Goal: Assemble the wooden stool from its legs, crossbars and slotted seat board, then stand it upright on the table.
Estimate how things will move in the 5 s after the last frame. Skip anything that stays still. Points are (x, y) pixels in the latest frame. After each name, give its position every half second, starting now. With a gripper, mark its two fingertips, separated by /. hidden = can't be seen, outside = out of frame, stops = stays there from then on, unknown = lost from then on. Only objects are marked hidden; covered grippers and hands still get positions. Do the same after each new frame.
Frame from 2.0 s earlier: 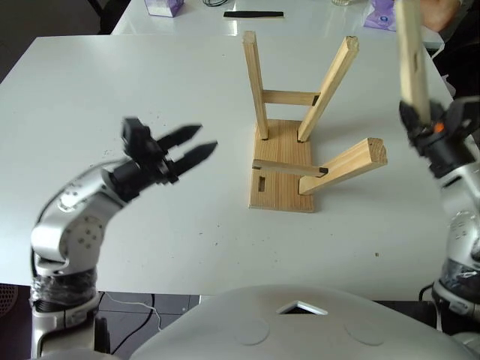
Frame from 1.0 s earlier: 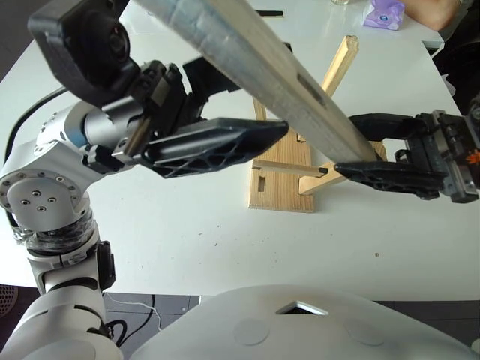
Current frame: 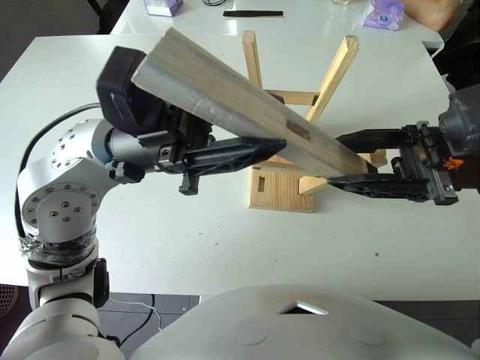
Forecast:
wooden stool leg: (270, 121) (184, 58) (173, 134) (205, 148) (221, 156) (223, 159) (226, 151) (226, 134) (233, 145) (242, 153) (239, 146)
wooden stool body (seat board with legs and crossbars): (299, 139) (299, 139) (299, 139) (299, 139) (299, 139) (299, 139) (298, 136) (295, 128) (299, 130) (305, 133) (303, 131)
left gripper: (287, 143)/(283, 99) (211, 74)/(205, 32) (185, 143)/(178, 122) (214, 157)/(209, 135) (230, 166)/(226, 143) (231, 170)/(229, 147) (233, 162)/(231, 139) (234, 145)/(232, 122) (241, 156)/(238, 133) (250, 165)/(247, 142) (247, 157)/(244, 134)
right gripper: (327, 181)/(335, 138) (358, 148)/(358, 101) (399, 115)/(409, 86) (384, 122)/(394, 94) (372, 128)/(382, 100) (369, 128)/(380, 99) (366, 130)/(378, 100) (360, 137)/(373, 111) (362, 145)/(374, 119) (364, 149)/(375, 122) (362, 152)/(373, 126)

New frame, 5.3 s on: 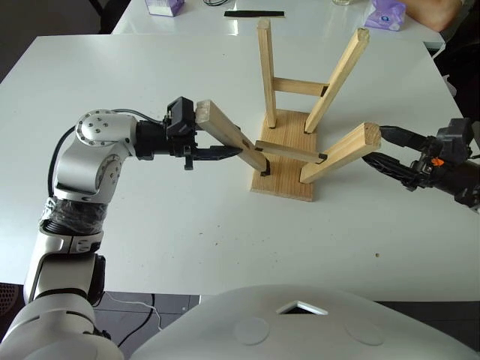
wooden stool leg: (235, 139) (233, 149) (241, 169) (245, 171) (247, 163) (246, 164) (244, 155) (245, 160) (247, 164) (251, 160) (255, 156)
wooden stool body (seat board with legs and crossbars): (301, 130) (304, 131) (315, 148) (320, 153) (321, 150) (319, 148) stops
left gripper: (243, 150)/(240, 128) (240, 160)/(238, 138) (248, 181)/(247, 157) (252, 184)/(251, 160) (254, 175)/(253, 151) (254, 175)/(253, 152) (252, 169)/(251, 145) (253, 174)/(252, 150) (255, 178)/(255, 154) (259, 174)/(259, 150) (262, 170)/(263, 147)
right gripper: (360, 154)/(372, 128) (358, 156)/(371, 130) (356, 156)/(371, 132) (355, 156)/(371, 133) (355, 157)/(371, 134) (355, 157)/(371, 135) (354, 160)/(369, 138) (353, 160)/(368, 139) (351, 161)/(366, 139) stops

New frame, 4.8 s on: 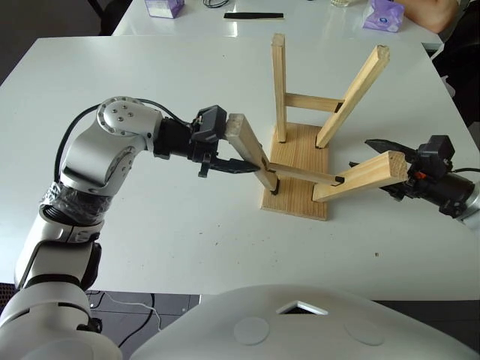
wooden stool leg: (253, 155) (257, 158) (261, 160) (275, 160) (274, 135) (277, 133) (279, 133) (275, 128) (275, 128) (276, 134) (278, 147)
wooden stool body (seat board with legs and crossbars): (318, 146) (319, 147) (320, 147) (329, 145) (311, 111) (313, 110) (314, 110) (311, 105) (309, 105) (303, 109) (291, 117)
left gripper: (261, 169)/(262, 146) (264, 172)/(265, 149) (267, 175)/(269, 152) (282, 174)/(282, 151) (283, 146)/(277, 124) (287, 144)/(281, 123) (287, 144)/(281, 123) (283, 139)/(277, 118) (283, 139)/(277, 118) (284, 146)/(279, 124) (287, 164)/(281, 136)
right gripper: (349, 163)/(365, 141) (347, 163)/(363, 142) (346, 164)/(361, 142) (347, 144)/(365, 124) outside (287, 101)/(314, 88) (305, 25)/(345, 15) (419, 96)/(446, 89) (434, 99)/(463, 93) (427, 105)/(455, 98) (386, 114)/(412, 103)

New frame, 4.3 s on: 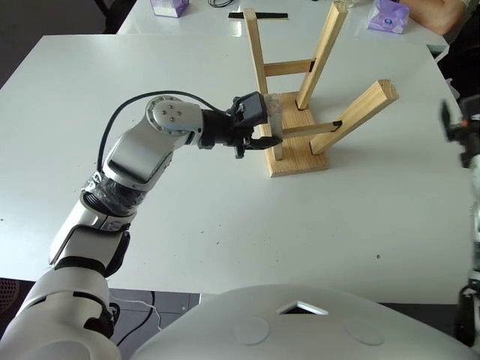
wooden stool leg: (275, 128) (277, 142) (279, 155) (281, 168) (277, 164) (273, 160) (271, 158) (271, 158) (271, 158) (271, 156) (275, 157)
wooden stool body (seat board with legs and crossbars): (307, 105) (296, 114) (284, 123) (273, 131) (270, 131) (267, 130) stops
left gripper: (283, 139)/(277, 119) (286, 157)/(280, 131) (289, 174)/(283, 144) (292, 191)/(286, 157) (282, 195)/(275, 161) (272, 198)/(265, 165) (253, 150)/(243, 120) (280, 124)/(266, 96) (328, 133)/(312, 108) (315, 133)/(297, 112) (257, 116)/(235, 100)
right gripper: (444, 101)/(473, 96) (402, 110)/(430, 101) (361, 119)/(386, 106) (319, 128)/(343, 111) (327, 124)/(350, 107) (334, 120)/(357, 102) (389, 71)/(417, 60) (387, 33)/(414, 25) (335, 26)/(358, 17) (331, 49)/(354, 37) (333, 119)/(349, 106)

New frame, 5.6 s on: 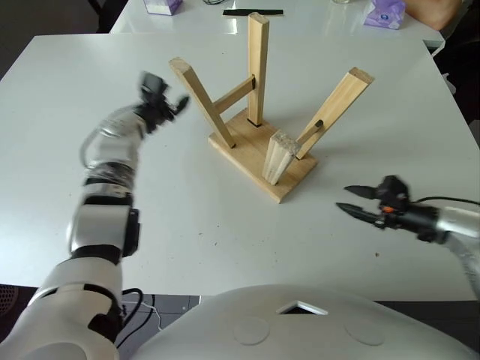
wooden stool leg: (279, 159) (312, 159) (335, 159) (339, 161) (338, 137) (332, 105) (316, 118) (308, 127) stops
wooden stool body (seat board with legs and crossbars): (267, 127) (272, 133) (277, 138) (279, 143) (278, 140) (275, 138) (267, 151) (261, 158) stops
left gripper: (188, 97)/(160, 86) (207, 136)/(187, 121) (218, 165)/(203, 148) (217, 181)/(203, 165) (216, 190)/(203, 173) (207, 185)/(196, 166) (191, 184)/(183, 162) (184, 201)/(176, 177) (203, 218)/(193, 193) (221, 213)/(212, 192) (223, 210)/(218, 197)
right gripper: (335, 203)/(343, 188) (327, 185)/(339, 171) (333, 174)/(346, 161) (338, 181)/(351, 168) (335, 182)/(345, 168) (346, 178)/(354, 159) (343, 185)/(349, 163) (341, 189)/(353, 164) (326, 225)/(334, 197) (306, 220)/(314, 196) (305, 214)/(311, 200)

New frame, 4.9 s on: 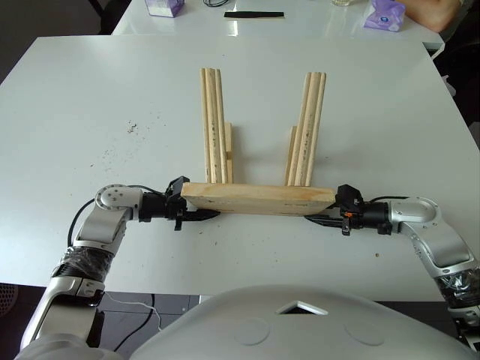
wooden stool leg: (308, 131) (316, 115) (317, 88) (336, 110) (334, 107) (302, 66) (305, 73) (308, 78) (307, 77) stops
wooden stool body (seat board with legs and crossbars): (261, 160) (269, 148) (268, 129) (285, 142) (286, 139) (264, 111) (270, 117) (275, 122) (278, 121) (280, 121) (282, 121)
left gripper: (221, 212)/(217, 199) (229, 201)/(224, 188) (217, 184)/(211, 171) (213, 174)/(204, 177) (215, 166)/(206, 177) (229, 159)/(222, 169) (235, 181)/(218, 173) (242, 190)/(218, 167) (253, 184)/(229, 154) (268, 186)/(244, 159) (272, 179)/(259, 163)
right gripper: (304, 217)/(309, 202) (311, 202)/(318, 191) (335, 183)/(343, 173) (381, 206)/(383, 189) (390, 194)/(390, 178) (341, 129)/(349, 126) (332, 121)/(341, 119) (330, 119)/(340, 117) (337, 119)/(346, 116) (347, 117)/(355, 115) (360, 116)/(366, 115)

